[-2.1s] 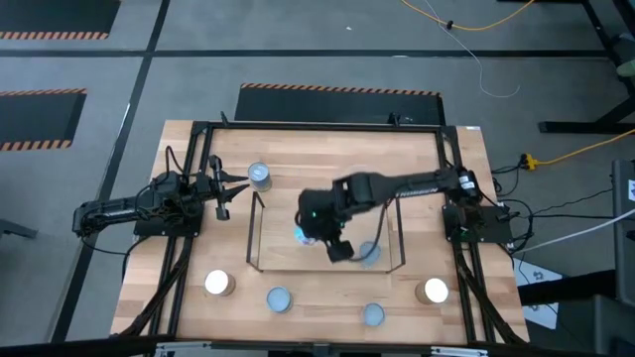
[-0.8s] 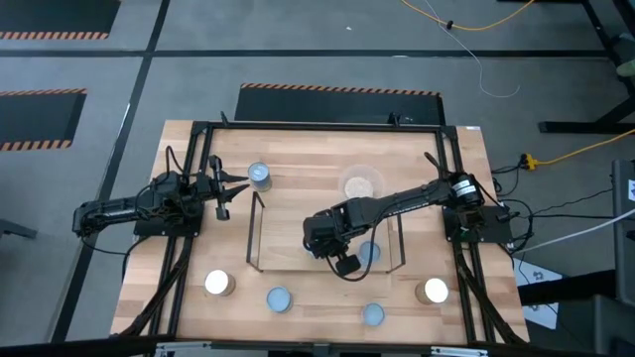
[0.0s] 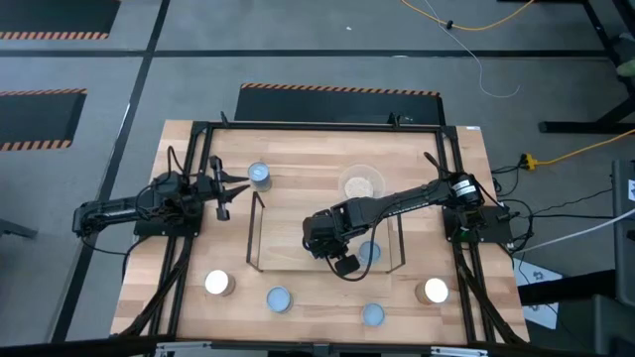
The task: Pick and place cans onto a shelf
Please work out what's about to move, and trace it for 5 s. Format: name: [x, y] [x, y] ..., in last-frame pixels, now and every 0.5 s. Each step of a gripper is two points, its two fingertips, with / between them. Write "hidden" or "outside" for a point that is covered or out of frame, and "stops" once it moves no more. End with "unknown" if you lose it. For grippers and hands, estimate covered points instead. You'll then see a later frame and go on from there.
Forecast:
short can with blue-grey lid: [319, 248] [327, 258] [328, 261] [329, 262] [329, 263] [329, 260] [325, 256] [319, 253] [315, 250] stops
robot's right gripper: [328, 254]/[326, 251] [328, 253]/[326, 250] [326, 251]/[325, 245] [332, 253]/[334, 243] [332, 256]/[334, 246] [332, 252]/[333, 248] [320, 247]/[320, 246] [311, 241]/[311, 240] stops

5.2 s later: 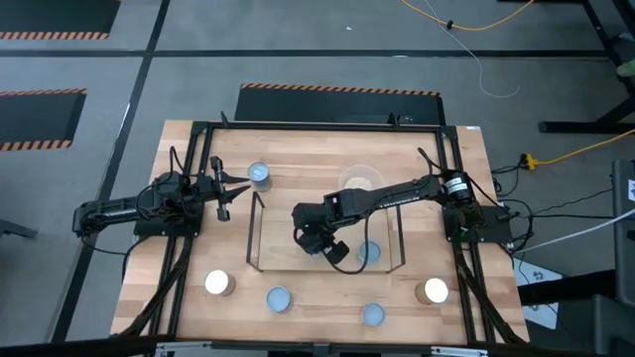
robot's right gripper: [311, 246]/[307, 242] [310, 246]/[306, 241] [310, 238]/[307, 233] [322, 237]/[319, 233] [326, 243]/[323, 238] [325, 241]/[322, 237] [323, 242]/[320, 237] [322, 242]/[320, 239] [319, 242]/[318, 241] [314, 254]/[314, 253] [311, 257]/[311, 256]

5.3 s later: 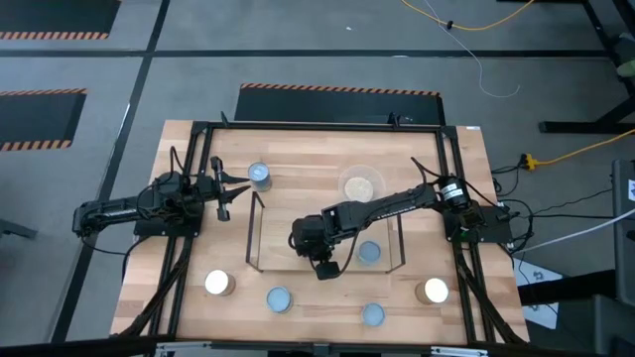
robot's left gripper: [250, 180]/[251, 186] [250, 180]/[251, 186] [250, 180]/[251, 186] [244, 177]/[244, 182] [230, 178]/[230, 183] [248, 186]/[247, 190] [273, 203]/[271, 209] [303, 255]/[301, 262] [297, 311]/[297, 317] [279, 332]/[279, 338] [286, 320]/[287, 331]
robot's right gripper: [311, 258]/[311, 256] [312, 260]/[311, 254] [311, 260]/[310, 254] [321, 256]/[318, 250] [339, 249]/[337, 242] [355, 243]/[354, 236] stops

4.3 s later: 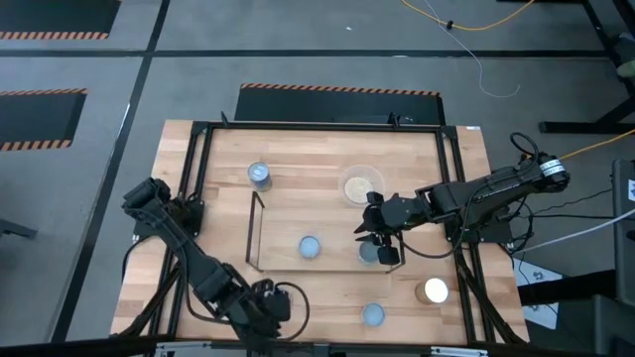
robot's left gripper: [281, 328]/[281, 334] [284, 325]/[285, 332] [284, 314]/[286, 325] [285, 308]/[287, 319] [284, 307]/[286, 318] [282, 304]/[285, 315] [281, 302]/[284, 313] [281, 303]/[283, 313] [282, 307]/[282, 310] stops

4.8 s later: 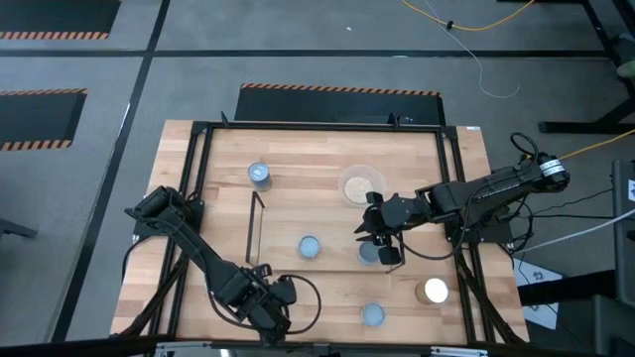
short can with blue-grey lid: hidden hidden [285, 263] [285, 257] [286, 250] stops
robot's left gripper: [280, 307]/[280, 307] [284, 299]/[284, 299] [288, 271]/[288, 271] [282, 258]/[282, 258] [284, 259]/[284, 259] [284, 263]/[283, 263] [285, 259]/[284, 262] [290, 262]/[289, 265] [299, 269]/[298, 273] [267, 255]/[266, 259] [258, 262]/[257, 266]
robot's right gripper: [357, 240]/[355, 233] [357, 240]/[355, 233] [357, 240]/[355, 233] [357, 240]/[355, 233] [357, 240]/[355, 233] [357, 240]/[355, 233] [357, 240]/[355, 233] [357, 240]/[355, 233] [353, 247]/[352, 240] [360, 273]/[357, 265] [373, 328]/[372, 321]

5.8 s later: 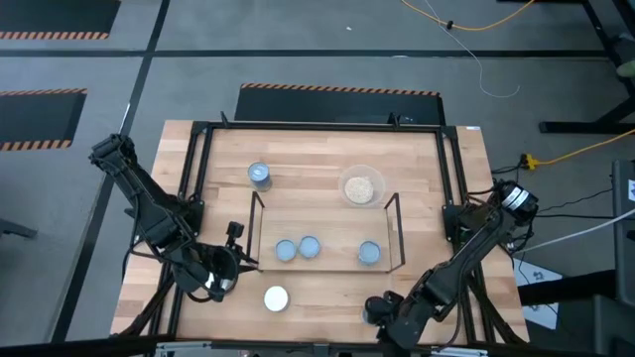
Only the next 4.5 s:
short can with blue-grey lid: [373, 314] [373, 314] [373, 314] [373, 314] hidden hidden hidden hidden [365, 327] [355, 327]
robot's right gripper: [378, 346]/[378, 339] [371, 334]/[371, 327] [372, 329]/[372, 322] [372, 327]/[373, 320] [372, 327]/[373, 320] [377, 332]/[376, 325] [376, 330]/[375, 323] [373, 329]/[373, 324] [370, 334]/[370, 334] [354, 336]/[354, 335]

